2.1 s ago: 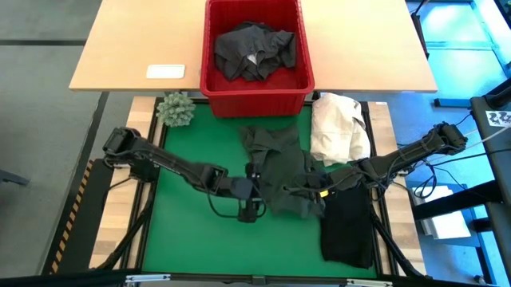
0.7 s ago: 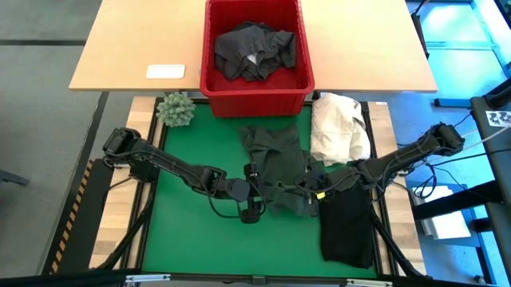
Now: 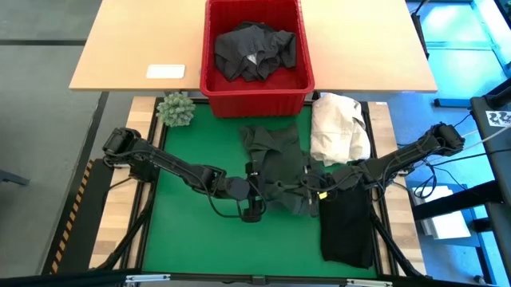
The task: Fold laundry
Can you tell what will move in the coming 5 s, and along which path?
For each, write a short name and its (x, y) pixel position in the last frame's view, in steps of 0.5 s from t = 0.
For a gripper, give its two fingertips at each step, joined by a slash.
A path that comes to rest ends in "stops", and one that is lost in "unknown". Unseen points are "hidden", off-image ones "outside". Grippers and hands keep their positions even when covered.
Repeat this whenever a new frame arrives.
dark green button-up shirt: (281, 170) (280, 169) (280, 169) (279, 169) (278, 168) (276, 165) (273, 159) (267, 158) (261, 171) (258, 181) (259, 187)
left gripper: (274, 182)/(273, 199) (275, 184)/(275, 194) (276, 187)/(276, 191) (275, 188)/(275, 191) (271, 186)/(271, 189) (267, 180)/(267, 183) (259, 168)/(260, 171) (252, 168)/(252, 171) (238, 178)/(236, 186) (229, 187)/(227, 199) (229, 197)/(229, 210)
right gripper: (281, 187)/(281, 191) (282, 187)/(282, 191) (282, 187)/(282, 190) (283, 186)/(283, 189) (285, 185)/(285, 188) (287, 187)/(287, 190) (284, 179)/(283, 182) (284, 175)/(283, 178) (289, 165)/(288, 168) (290, 161)/(289, 164) (285, 165)/(285, 168)

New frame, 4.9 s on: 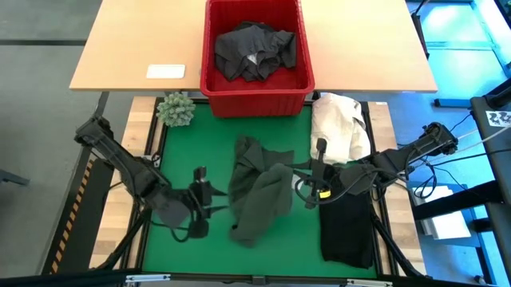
dark green button-up shirt: (259, 187) (258, 187) (258, 187) (258, 187) (258, 185) (258, 184) (256, 179) (252, 165) (258, 185) (255, 212) (247, 213)
left gripper: (228, 195)/(228, 207) (232, 207)/(234, 219) (235, 220)/(239, 230) (238, 226)/(242, 233) (239, 220)/(242, 225) (240, 214)/(242, 216) (223, 182)/(224, 185) (208, 143)/(208, 147) (203, 175)/(203, 178) (185, 191)/(185, 195) (185, 174)/(186, 177)
right gripper: (285, 165)/(285, 168) (285, 166)/(285, 169) (284, 166)/(284, 169) (284, 167)/(284, 170) (285, 167)/(285, 170) (285, 167)/(285, 171) (288, 169)/(288, 172) (297, 150)/(296, 153) (309, 164)/(310, 167) (332, 167)/(333, 171) (308, 155)/(309, 159)

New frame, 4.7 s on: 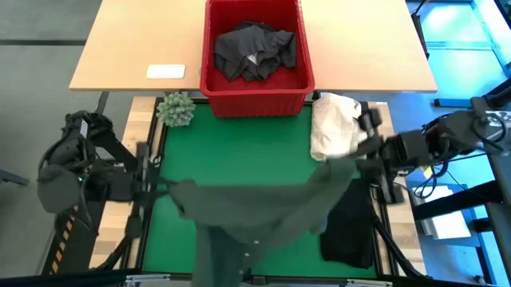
dark green button-up shirt: (252, 219) (244, 209) (242, 208) (242, 204) (242, 200) (242, 200) (242, 199) (242, 199) (242, 199) (240, 198) (234, 195)
left gripper: (174, 186)/(174, 190) (193, 166)/(194, 168) (199, 162)/(201, 165) (200, 152)/(201, 154) (200, 145)/(203, 152) (203, 159)/(211, 168) (207, 196)/(217, 203) (209, 225)/(220, 232) (211, 235)/(218, 239) stops
right gripper: (345, 159)/(346, 163) (284, 152)/(284, 155) (265, 154)/(266, 158) (264, 145)/(265, 148) (266, 138)/(267, 146) (269, 139)/(269, 152) (280, 178)/(281, 192) (288, 213)/(292, 227) (291, 221)/(294, 228) (282, 213)/(284, 216) (268, 188)/(269, 191)

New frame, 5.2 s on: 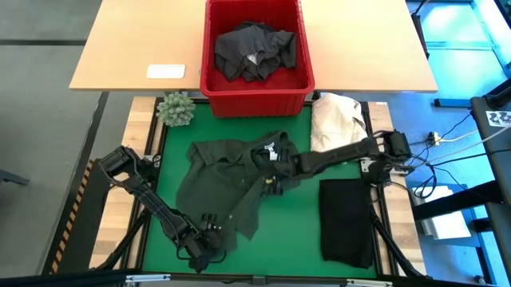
dark green button-up shirt: (232, 194) (232, 194) (232, 194) (232, 194) (232, 194) (232, 194) (233, 195) (239, 200) (244, 205) stops
left gripper: (212, 234)/(215, 236) (213, 231)/(215, 233) (214, 229)/(216, 231) (214, 229)/(216, 231) (214, 229)/(216, 231) (214, 229)/(216, 231) (214, 229)/(216, 231) (215, 234)/(218, 236) (216, 237)/(219, 240) (212, 234)/(219, 238) (215, 221)/(225, 229)
right gripper: (262, 175)/(263, 178) (268, 179)/(270, 191) (275, 194)/(280, 207) (271, 185)/(276, 197) (267, 184)/(272, 195) (268, 188)/(270, 191) (274, 192)/(275, 195) (293, 217)/(295, 221) (307, 237)/(309, 241) (302, 233)/(307, 242) (297, 222)/(303, 234)

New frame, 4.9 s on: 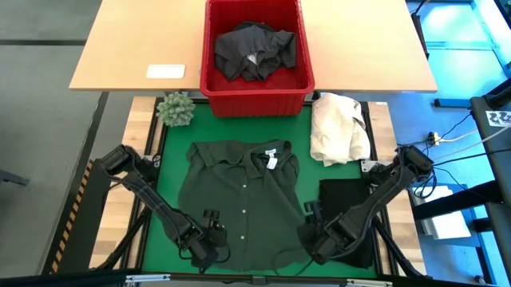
left gripper: (212, 227)/(223, 234) (228, 195)/(233, 206) (243, 162)/(243, 177) (247, 158)/(248, 167) (252, 154)/(253, 156) (252, 152)/(253, 150) (244, 151)/(245, 151) (237, 150)/(237, 152) (229, 145)/(228, 149) (226, 139)/(220, 145) (224, 163)/(219, 175)
right gripper: (299, 225)/(304, 237) (292, 210)/(296, 221) (286, 195)/(288, 205) (285, 194)/(286, 202) (283, 193)/(285, 199) (283, 192)/(284, 196) (283, 190)/(284, 194) (283, 188)/(284, 192) (283, 187)/(284, 191) (283, 186)/(284, 190) (284, 189)/(286, 197)

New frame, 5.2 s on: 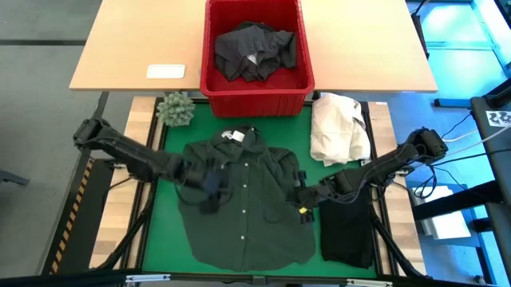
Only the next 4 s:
dark green button-up shirt: (244, 202) (244, 203) (244, 206) (243, 215) stops
left gripper: (223, 180)/(220, 195) (216, 208)/(215, 216) (208, 232)/(209, 235) (202, 235)/(204, 240) (206, 203)/(211, 213) (213, 179)/(211, 189) (219, 155)/(211, 164) (225, 146)/(217, 152) (229, 146)/(226, 149)
right gripper: (285, 191)/(287, 202) (285, 202)/(286, 208) (286, 213)/(287, 216) (288, 222)/(290, 227) (279, 206)/(283, 218) (279, 192)/(282, 203) (279, 178)/(281, 188) (279, 173)/(280, 181) (279, 174)/(280, 179)

